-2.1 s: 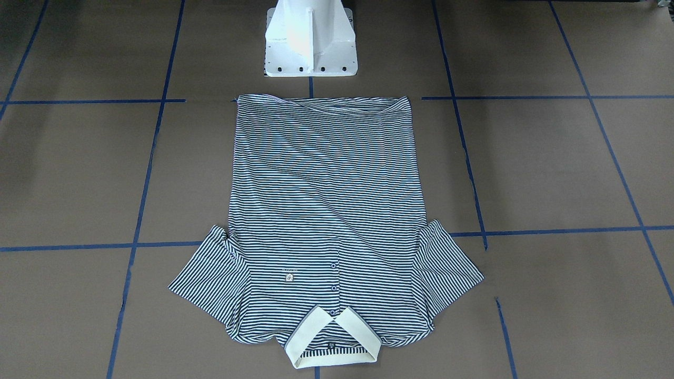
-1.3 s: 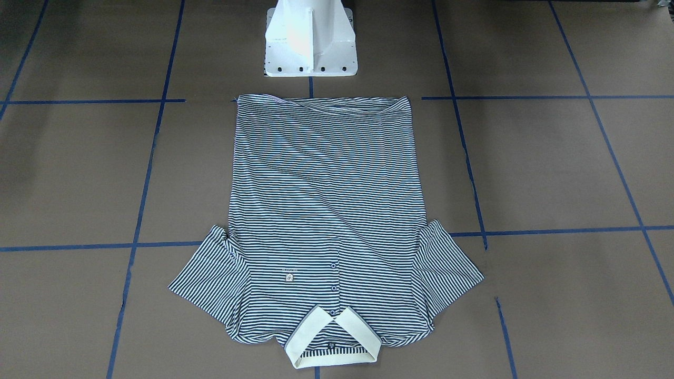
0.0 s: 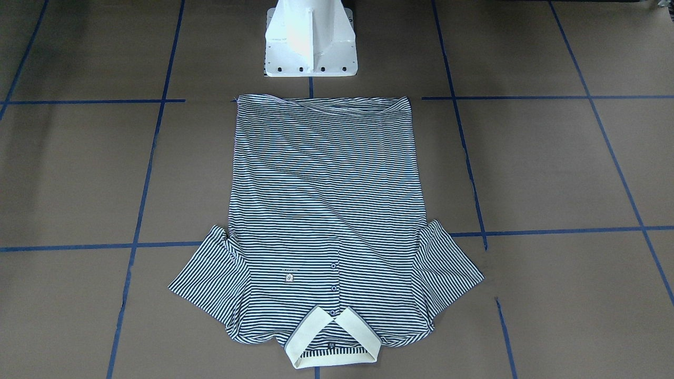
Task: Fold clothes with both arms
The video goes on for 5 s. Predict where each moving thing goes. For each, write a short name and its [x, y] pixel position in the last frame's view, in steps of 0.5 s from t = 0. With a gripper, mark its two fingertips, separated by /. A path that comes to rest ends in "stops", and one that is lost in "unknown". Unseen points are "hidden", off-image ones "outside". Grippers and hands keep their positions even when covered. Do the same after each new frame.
robot's right gripper: outside outside [58, 248]/[16, 251] [157, 273]/[124, 274] [172, 284]/[149, 284] [181, 287]/[163, 287] [183, 286]/[166, 286] [181, 288]/[169, 288] [179, 289]/[179, 289] [215, 274]/[215, 274] [280, 263]/[280, 263]

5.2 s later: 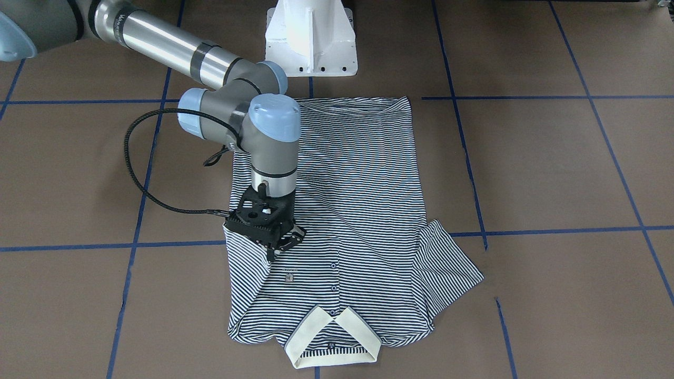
robot's left gripper: outside outside outside [666, 203]/[617, 177] [567, 237]/[533, 226] [508, 265]/[482, 264] [491, 283]/[468, 282] [484, 280]/[463, 280] [486, 280]/[465, 280] stops
robot's right gripper: [290, 263]/[290, 263] [297, 261]/[296, 261] [306, 272]/[269, 263] [207, 279]/[155, 279] [45, 262]/outside [3, 252]/outside stops

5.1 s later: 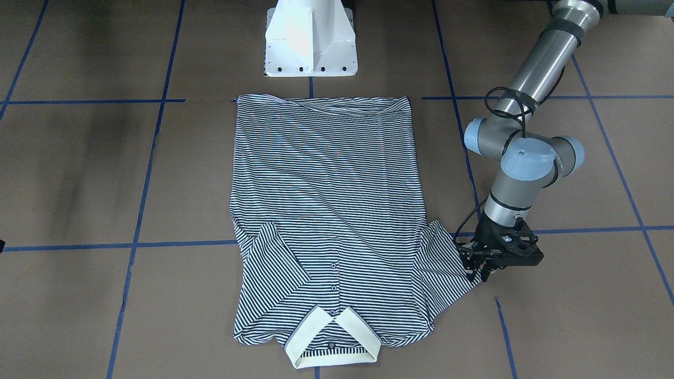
robot's left gripper: [481, 281]/[470, 281] [466, 279]/[465, 279] [414, 263]/[413, 263] [374, 260]/[367, 261] [391, 239]/[353, 236] [409, 189]/[369, 182] [406, 137]/[371, 129] [412, 123]/[384, 121] [416, 115]/[395, 115] [412, 106]/[396, 107] [406, 104]/[398, 104]
robot's right gripper: outside outside outside outside [21, 230]/outside [111, 159]/[74, 157] [192, 115]/[161, 111] [215, 102]/[185, 99] stops

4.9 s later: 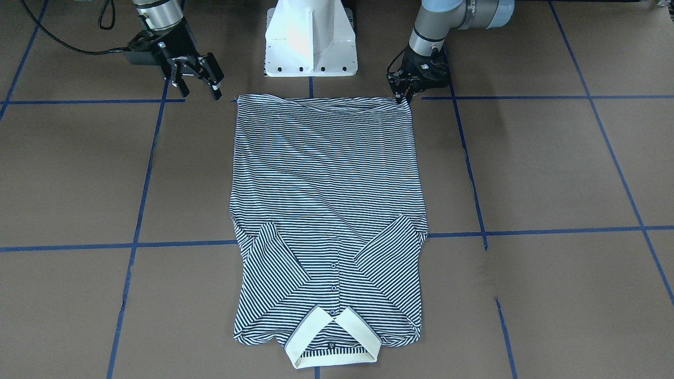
striped polo shirt with white collar: [327, 227] [327, 227] [327, 227] [327, 227] [327, 227] [327, 227] [327, 227] [326, 219] [318, 184] [310, 149] [313, 170]
robot's left gripper: [406, 104]/[398, 105] [405, 104]/[404, 105] [405, 105]/[404, 105] [402, 104]/[402, 104] [402, 103]/[401, 104] [402, 103]/[401, 103] [402, 103]/[401, 103] [400, 100]/[399, 100] [397, 60]/[396, 60] [397, 16]/[396, 16] [414, 65]/[413, 65]
robot's right gripper: [219, 100]/[189, 98] [223, 98]/[193, 96] [242, 96]/[219, 92] [254, 100]/[233, 94] [255, 104]/[237, 99] [252, 107]/[235, 102] [250, 106]/[239, 103] [243, 104]/[242, 104] [220, 79]/[220, 79] [199, 27]/[198, 27] [207, 60]/[206, 59]

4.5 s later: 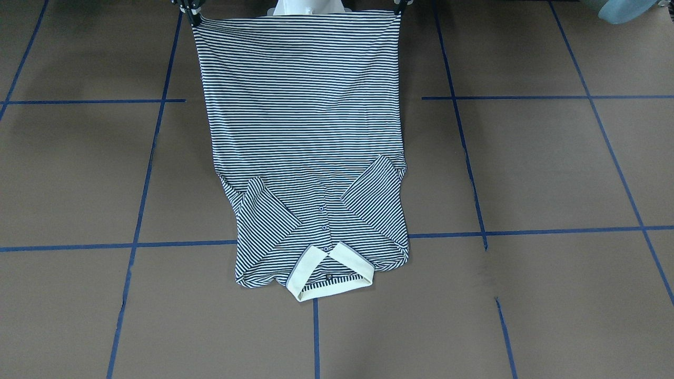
striped polo shirt with white collar: [310, 148] [313, 171] [316, 193] [319, 215] stops
robot's left gripper: [397, 17]/[397, 16] [414, 66]/[413, 66] [422, 135]/[421, 135] [426, 196]/[425, 196] [430, 222]/[429, 222] [430, 229]/[430, 229] [442, 219]/[415, 216] [445, 180]/[406, 173] [418, 154]/[391, 152] [411, 148]/[396, 148] [403, 142]/[388, 142]
robot's right gripper: [199, 27]/[198, 27] [207, 61]/[206, 61] [213, 166]/[212, 165] [229, 249]/[228, 248] [225, 265]/[225, 265] [220, 265]/[219, 265] [225, 268]/[199, 262] [194, 254]/[150, 252] [189, 251]/[145, 249] stops

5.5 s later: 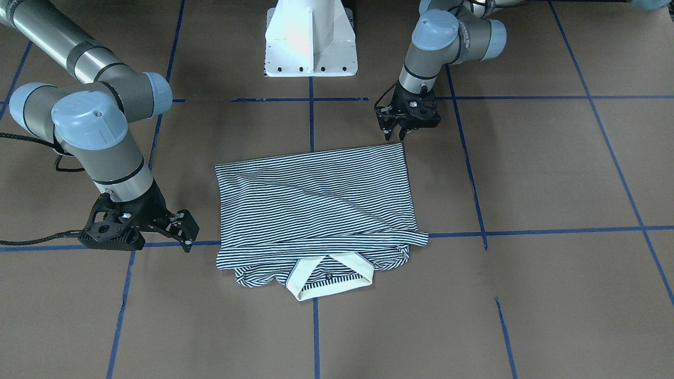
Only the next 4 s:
striped polo shirt with white collar: [317, 217] [317, 217] [317, 217] [318, 217] [324, 220] [342, 227] [369, 240] [378, 251] [388, 261]
robot's left gripper: [400, 140]/[387, 140] [405, 146]/[392, 146] [404, 149]/[390, 150] [400, 150]/[391, 150] [405, 157]/[404, 157] [453, 201]/[452, 201] [490, 283]/[490, 283] [513, 319]/[509, 319] [532, 313]/[490, 307]
robot's right gripper: [189, 252]/[145, 249] [188, 252]/[144, 250] [188, 252]/[144, 249] [188, 252]/[144, 249] [188, 251]/[144, 249] [187, 252]/[144, 249] [188, 252]/[144, 250] [195, 252]/[152, 248] [250, 263]/[213, 251]

